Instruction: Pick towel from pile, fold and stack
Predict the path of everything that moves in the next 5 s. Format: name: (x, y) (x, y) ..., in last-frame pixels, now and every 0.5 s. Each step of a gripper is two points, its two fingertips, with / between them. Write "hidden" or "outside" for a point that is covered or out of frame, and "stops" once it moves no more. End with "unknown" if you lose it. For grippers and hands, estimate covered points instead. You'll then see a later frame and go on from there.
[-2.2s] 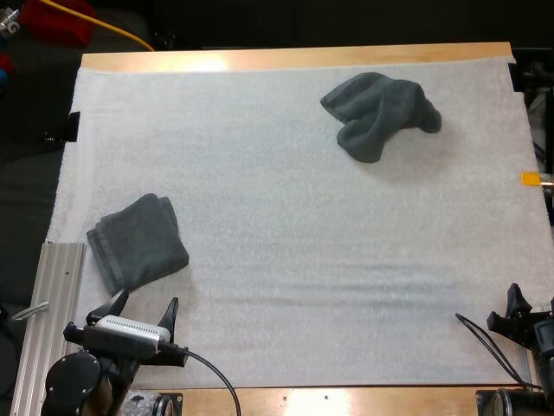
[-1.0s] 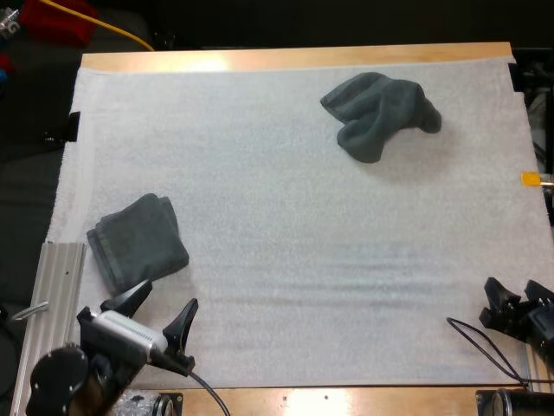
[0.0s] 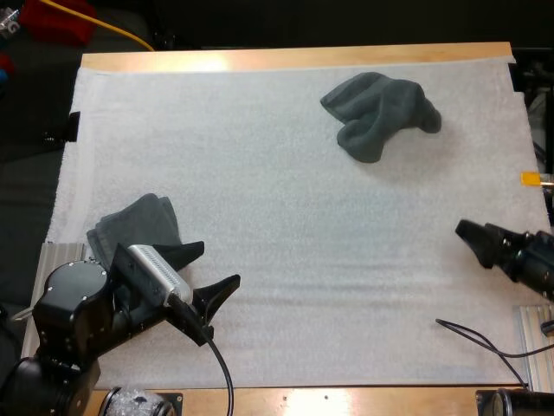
dark gray towel: (379, 111) (379, 111) (379, 111) (379, 111) (378, 112) (377, 112) (372, 130) (360, 175) (337, 219) (305, 235) (313, 231)
robot's left gripper: (206, 252)/(237, 278) (207, 252)/(237, 278) (207, 252)/(237, 278) (207, 252)/(237, 278) (207, 252)/(237, 278) (211, 256)/(240, 283) (211, 256)/(240, 283) (211, 257)/(240, 282) (208, 258)/(238, 282) (202, 268)/(234, 288) (202, 268)/(234, 288)
robot's right gripper: (461, 228)/(491, 221) (448, 184)/(474, 186) (394, 153)/(423, 158) (385, 118)/(414, 126) (376, 125)/(405, 133) (378, 132)/(380, 132) (390, 101)/(392, 101) (404, 100)/(405, 99) (335, 183)/(336, 181) (286, 232)/(287, 230) (311, 198)/(312, 197)

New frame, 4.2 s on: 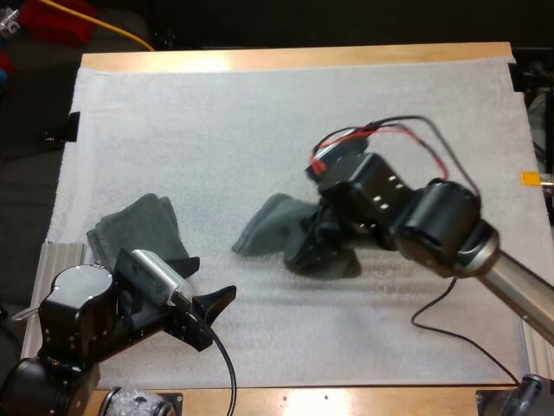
dark gray towel: (299, 237) (308, 233) (317, 230) (343, 201) (356, 196) stops
robot's right gripper: (305, 213)/(306, 211) (292, 226)/(292, 224) (326, 186)/(327, 185) (376, 155)/(378, 154) (395, 162)/(441, 143) (382, 165)/(424, 142) (336, 194)/(366, 158) (334, 195)/(356, 166) (329, 204)/(349, 180) (322, 198)/(341, 177) (322, 200)/(342, 182)

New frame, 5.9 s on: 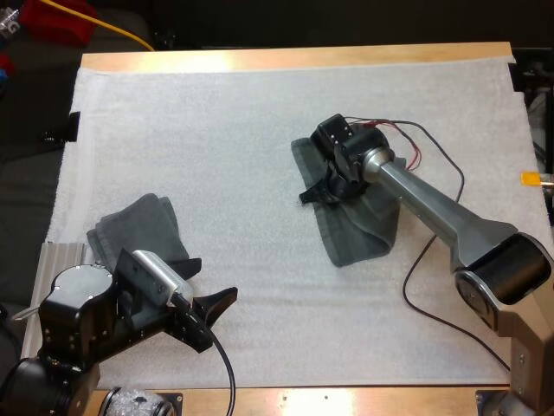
dark gray towel: (356, 196) (357, 201) (358, 206) (360, 212) (371, 220) (381, 227) stops
robot's left gripper: (203, 269)/(234, 290) (203, 268)/(234, 290) (204, 268)/(235, 290) (220, 271)/(248, 291) (274, 296)/(295, 323) (298, 294)/(319, 323) (318, 271)/(342, 295) (327, 268)/(353, 287) (324, 252)/(353, 269) (325, 259)/(354, 274) (341, 266)/(368, 284)
robot's right gripper: (334, 193)/(346, 183) (346, 186)/(347, 185) (385, 186)/(387, 185) (420, 183)/(421, 181) (427, 208)/(428, 206) (444, 233)/(446, 232) stops

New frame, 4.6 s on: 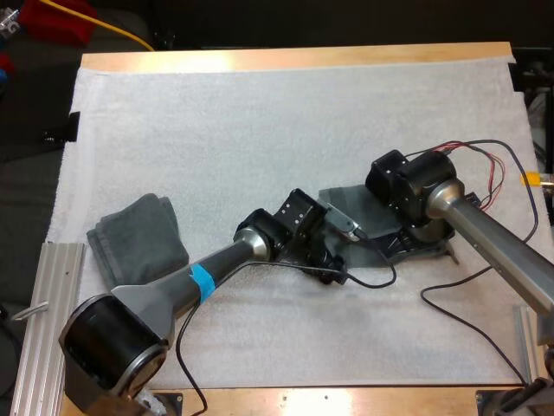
dark gray towel: (381, 227) (381, 227) (381, 227) (381, 227) (382, 226) (383, 225) (381, 227) (361, 234) (350, 237) (342, 253) (337, 292)
robot's left gripper: (326, 258)/(355, 273) (341, 266)/(367, 283) (344, 259)/(368, 274) (347, 259)/(375, 272) (345, 255)/(375, 265) (346, 253)/(366, 257) (344, 252)/(345, 252) (301, 237)/(302, 238) (292, 216)/(293, 217) (293, 244)/(294, 245) (283, 297)/(284, 298)
robot's right gripper: (441, 234)/(442, 232) (441, 234)/(442, 232) (441, 235)/(442, 233) (439, 236)/(441, 234) (437, 238)/(439, 236) (437, 238)/(438, 236) (422, 235)/(424, 233) (421, 218)/(422, 216) (426, 221)/(428, 220) (422, 219)/(424, 217) (398, 263)/(401, 262)

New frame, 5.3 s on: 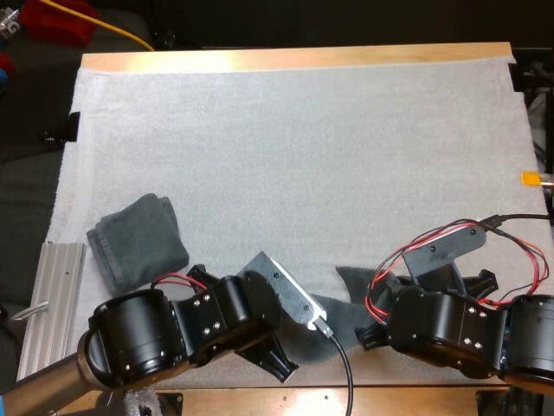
dark gray towel: (332, 315) (332, 319) (345, 315) (340, 317) (324, 291) (313, 255) (311, 247) (312, 241) (312, 234) (312, 229) (311, 227)
robot's left gripper: (276, 314)/(277, 314) (272, 315)/(274, 315) (270, 310)/(271, 311) (271, 313)/(272, 314) (260, 270)/(262, 270) (262, 224)/(263, 224) (265, 217)/(266, 217) (276, 203)/(277, 202) (270, 173)/(270, 172) (264, 169)/(279, 149) (270, 152)/(282, 133)
robot's right gripper: (386, 278)/(388, 277) (397, 293)/(399, 292) (424, 307)/(426, 306) (422, 304)/(424, 304) (412, 263)/(414, 263) (387, 215)/(389, 215) (372, 195)/(374, 195) (378, 174)/(380, 174) (377, 162)/(379, 162) (360, 142)/(380, 145) (350, 137)/(386, 139)

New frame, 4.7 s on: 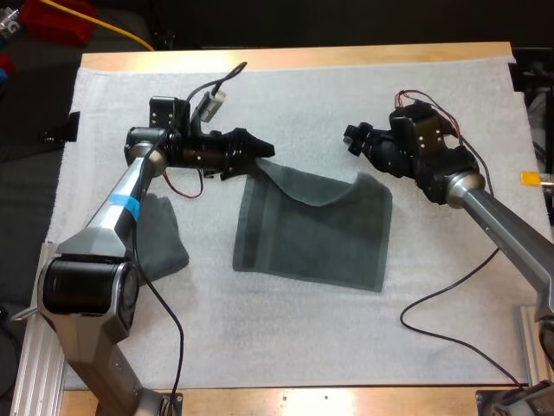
robot's left gripper: (267, 164)/(280, 144) (265, 139)/(278, 124) (229, 151)/(255, 147) (215, 173)/(250, 183) (216, 177)/(254, 191) (214, 183)/(252, 196) (212, 189)/(250, 202) (212, 189)/(250, 202) (212, 189)/(250, 202) (212, 189)/(250, 202) (211, 194)/(249, 207)
robot's right gripper: (352, 136)/(386, 141) (354, 139)/(391, 137) (361, 168)/(400, 158) (363, 201)/(385, 192) (381, 208)/(382, 208) (373, 218)/(374, 217) (371, 234)/(372, 234) (368, 240)/(369, 240) (365, 229)/(365, 229) (364, 214)/(365, 213) (361, 202)/(362, 201)

